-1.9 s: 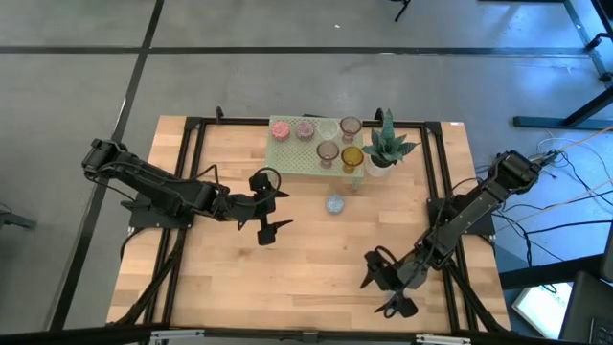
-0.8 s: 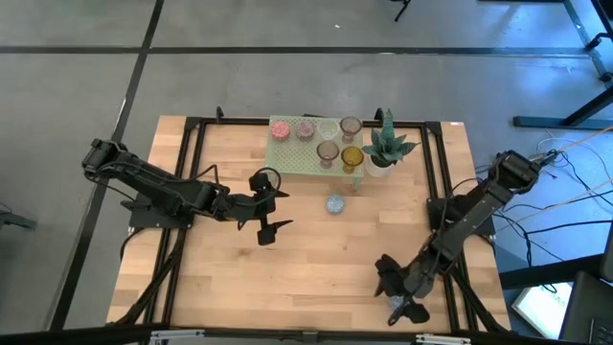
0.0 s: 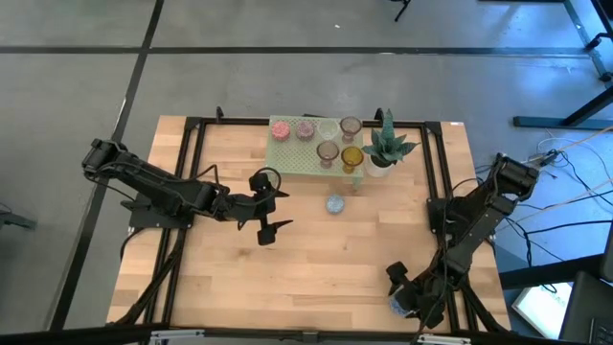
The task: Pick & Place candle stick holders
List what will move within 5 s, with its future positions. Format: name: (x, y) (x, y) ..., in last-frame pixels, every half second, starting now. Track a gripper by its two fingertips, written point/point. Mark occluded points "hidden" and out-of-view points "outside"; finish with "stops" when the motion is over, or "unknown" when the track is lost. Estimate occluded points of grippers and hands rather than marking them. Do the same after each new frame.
dark blue patterned candle tin: (398, 303) (396, 302) (381, 292) (351, 266) (322, 240) (312, 202) (305, 174) (307, 183) (317, 205) (322, 215) (319, 213)
robot's left gripper: (289, 196)/(292, 219) (289, 196)/(292, 219) (289, 196)/(292, 219) (289, 197)/(292, 221) (287, 196)/(290, 220) (271, 197)/(276, 219) (270, 200)/(274, 222) (271, 196)/(277, 218) (277, 197)/(286, 214) (295, 210)/(301, 218) (308, 205)/(313, 211)
robot's right gripper: (404, 316)/(390, 294) (401, 312)/(388, 293) (382, 305)/(374, 284) (348, 279)/(345, 258) (318, 251)/(317, 230) (305, 213)/(309, 191) (299, 183)/(303, 162) (298, 192)/(300, 172) (313, 223)/(313, 202) (316, 220)/(317, 199) (312, 221)/(312, 199)

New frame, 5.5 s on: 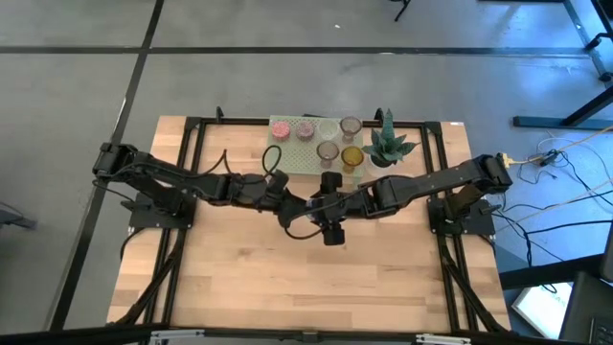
dark blue patterned candle tin: (317, 211) (317, 210) (317, 209) (313, 215) (302, 226) (288, 226) (288, 226) (288, 226) (289, 226) (286, 201) (284, 176)
robot's left gripper: (309, 205)/(313, 211) (310, 203)/(313, 208) (309, 203)/(312, 209) (309, 203)/(312, 209) (302, 206)/(305, 213) (296, 220)/(296, 233) (291, 214)/(292, 233) (290, 216)/(291, 235) (291, 218)/(292, 234) (296, 213)/(297, 231) (287, 165)/(291, 184)
robot's right gripper: (312, 219)/(312, 197) (311, 219)/(310, 195) (314, 219)/(313, 195) (322, 220)/(322, 196) (331, 224)/(334, 201) (333, 230)/(336, 207) (334, 231)/(336, 208) (342, 243)/(341, 221) (339, 253)/(337, 232) stops

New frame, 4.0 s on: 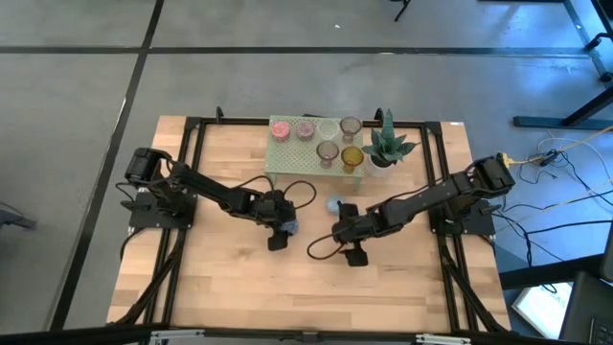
dark blue patterned candle tin: (289, 226) (286, 201) (284, 176) (281, 151) (289, 154) (297, 156) (304, 157) stops
robot's left gripper: (291, 218)/(292, 234) (296, 213)/(297, 231) (287, 165)/(291, 184) (278, 144)/(285, 161) (281, 147)/(289, 163) (297, 146)/(304, 162) (303, 149)/(309, 166) (304, 149)/(310, 167) (306, 147)/(312, 166) (300, 141)/(305, 161) (288, 154)/(292, 174)
robot's right gripper: (339, 253)/(337, 232) (337, 250)/(336, 229) (338, 252)/(336, 231) (338, 252)/(336, 231) (335, 253)/(333, 232) (335, 253)/(334, 232) (335, 253)/(333, 232) (330, 254)/(329, 232) (328, 253)/(328, 232) (328, 240)/(330, 218) (329, 231)/(337, 212)

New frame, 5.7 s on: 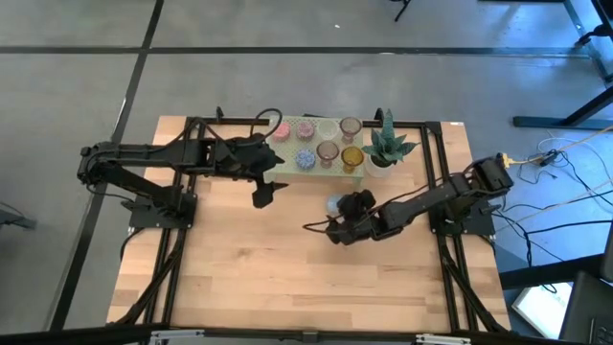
light blue candle tin: (334, 203) (334, 203) (334, 203) (335, 205) (335, 206) (331, 210) (314, 216) (307, 218) stops
robot's left gripper: (284, 162)/(287, 184) (284, 163)/(288, 184) (284, 163)/(288, 184) (284, 163)/(287, 184) (284, 163)/(288, 184) (280, 182)/(284, 204) (276, 206)/(283, 223) (292, 218)/(300, 226) (297, 212)/(305, 219) stops
robot's right gripper: (328, 214)/(342, 201) (324, 209)/(340, 197) (326, 207)/(341, 196) (325, 211)/(341, 199) (326, 212)/(339, 203) (322, 215)/(335, 205) (309, 222)/(318, 206) (300, 225)/(307, 207) stops

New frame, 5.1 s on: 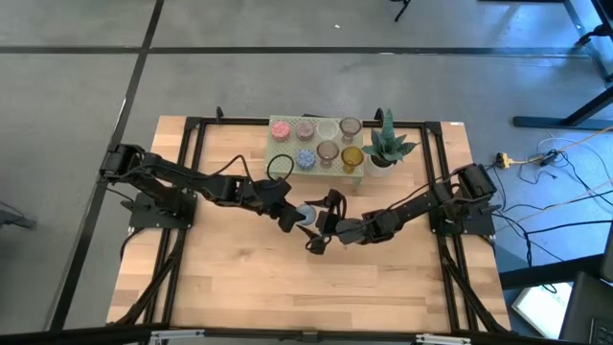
light blue candle tin: (306, 215) (306, 211) (306, 208) (293, 190) (277, 165) (281, 160) (280, 155) (279, 150) stops
robot's left gripper: (300, 210)/(305, 217) (300, 210)/(305, 216) (301, 207)/(306, 214) (295, 190)/(299, 196) (269, 162)/(276, 166) (276, 157)/(283, 161) (274, 158)/(282, 162) (277, 166)/(285, 170) (273, 154)/(280, 161) (283, 167)/(286, 179) (300, 192)/(300, 192)
robot's right gripper: (297, 225)/(305, 203) (299, 225)/(308, 203) (308, 226)/(320, 205) (320, 224)/(335, 204) (320, 223)/(333, 203) (317, 223)/(330, 202) (317, 223)/(330, 202) (317, 223)/(330, 202) (317, 223)/(330, 202) (317, 213)/(325, 200) (329, 212)/(329, 211)

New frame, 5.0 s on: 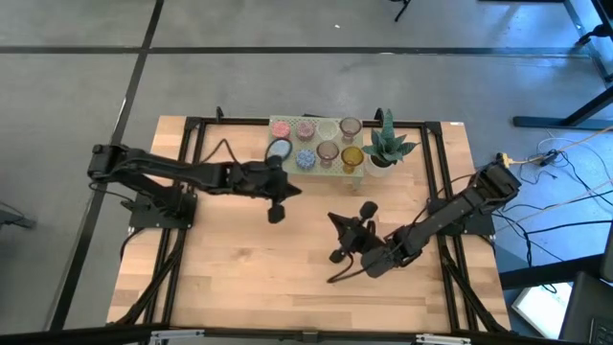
robot's left gripper: (300, 192)/(300, 192) (308, 175)/(308, 175) (308, 168)/(308, 168) (308, 165)/(308, 165) (291, 171)/(291, 171) (250, 170)/(250, 171) (240, 179)/(240, 179) (228, 178)/(228, 178) (229, 185)/(229, 185) (235, 192)/(235, 192) (239, 195)/(239, 195)
robot's right gripper: (329, 212)/(329, 211) (341, 209)/(341, 208) (341, 207)/(341, 207) (340, 208)/(341, 208) (342, 210)/(342, 210) (364, 202)/(364, 201) (373, 202)/(373, 202) (383, 191)/(383, 191) (386, 190)/(386, 189) stops

